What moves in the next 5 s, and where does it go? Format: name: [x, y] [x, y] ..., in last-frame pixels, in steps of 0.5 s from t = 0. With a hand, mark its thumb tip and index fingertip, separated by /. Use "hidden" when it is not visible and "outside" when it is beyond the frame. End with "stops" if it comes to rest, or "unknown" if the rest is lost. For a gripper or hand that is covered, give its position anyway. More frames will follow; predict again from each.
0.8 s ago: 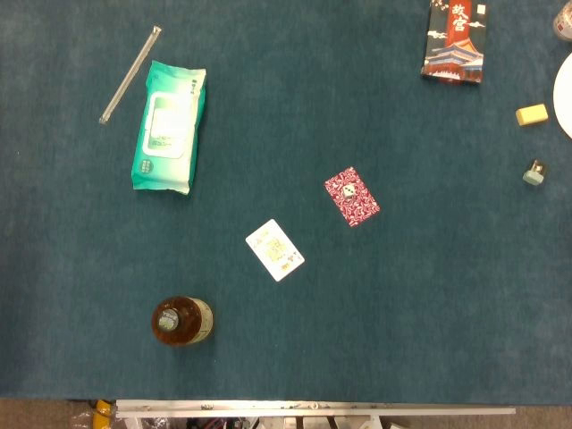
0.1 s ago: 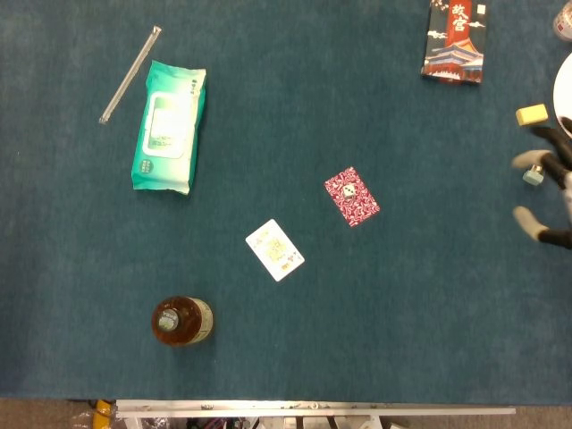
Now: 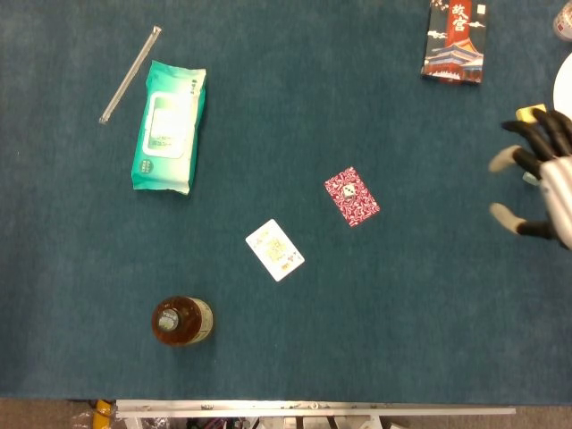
white die: [349, 190] [349, 190] [349, 190] [349, 190] [349, 191] [351, 192] [353, 189] [392, 186] [423, 181] [324, 168] [290, 172]
robot hand: [492, 206]/[491, 169] [410, 194]/[405, 161] [374, 197]/[366, 175] [359, 201]/[352, 182] [351, 201]/[346, 184] [350, 198]/[346, 184] [353, 195]/[349, 182] [391, 193]/[388, 179] [420, 189]/[419, 174] [414, 161]/[409, 84] [516, 182]/[523, 102]

